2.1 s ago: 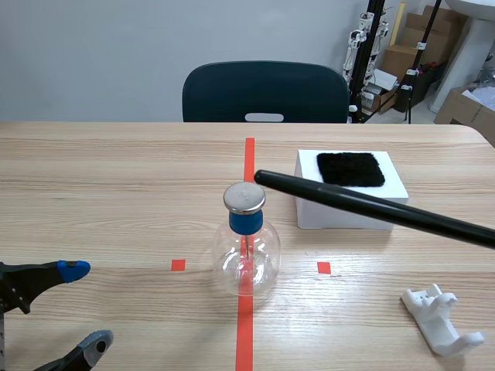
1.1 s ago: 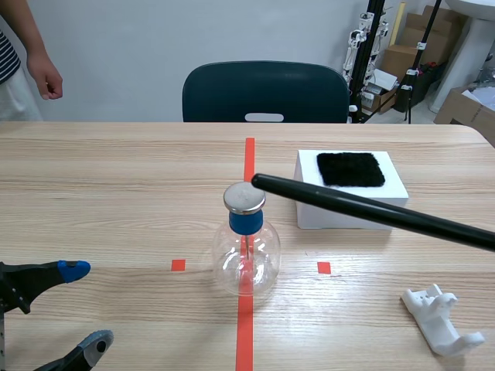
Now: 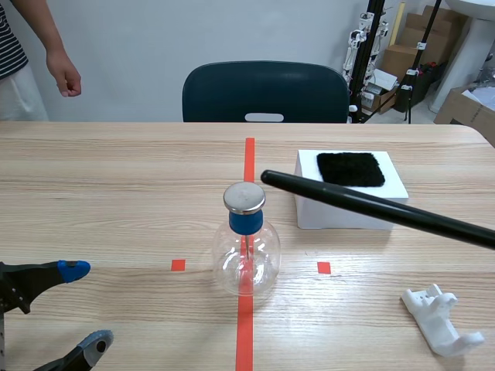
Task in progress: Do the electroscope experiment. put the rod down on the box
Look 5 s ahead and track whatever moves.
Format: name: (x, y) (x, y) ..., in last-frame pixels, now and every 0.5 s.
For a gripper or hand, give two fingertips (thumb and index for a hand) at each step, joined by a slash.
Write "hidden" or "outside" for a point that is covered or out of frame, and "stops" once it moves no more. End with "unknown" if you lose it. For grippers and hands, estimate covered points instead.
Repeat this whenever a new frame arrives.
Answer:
black rod with red band: (488, 237) (471, 255) (455, 272) (438, 289) (414, 287) (400, 309) (383, 315) (372, 324) (367, 333) (370, 338) (369, 337)
human hand: (65, 95)/(72, 94) (47, 97)/(54, 96) (29, 99)/(37, 98) (12, 101)/(19, 100) (0, 96)/(2, 98) outside outside (0, 95)/(1, 98) (0, 96)/(1, 99) (0, 97)/(2, 101) outside
robot's right gripper: outside outside (453, 251)/(459, 239) (459, 294)/(456, 282) (429, 291)/(426, 280) (412, 316)/(409, 305) (401, 324)/(398, 313) (388, 329)/(385, 319) (391, 337)/(387, 327) (395, 342)/(392, 332) (391, 342)/(388, 332)

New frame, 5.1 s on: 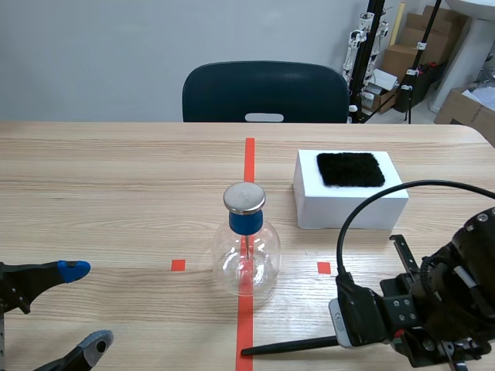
black rod with red band: (368, 337) (367, 315) (367, 320) stops
robot's right gripper: (393, 344)/(388, 331) outside/(377, 291) outside/(376, 290) (368, 353)/(358, 267) (352, 329)/(368, 241) (357, 293)/(391, 208) stops

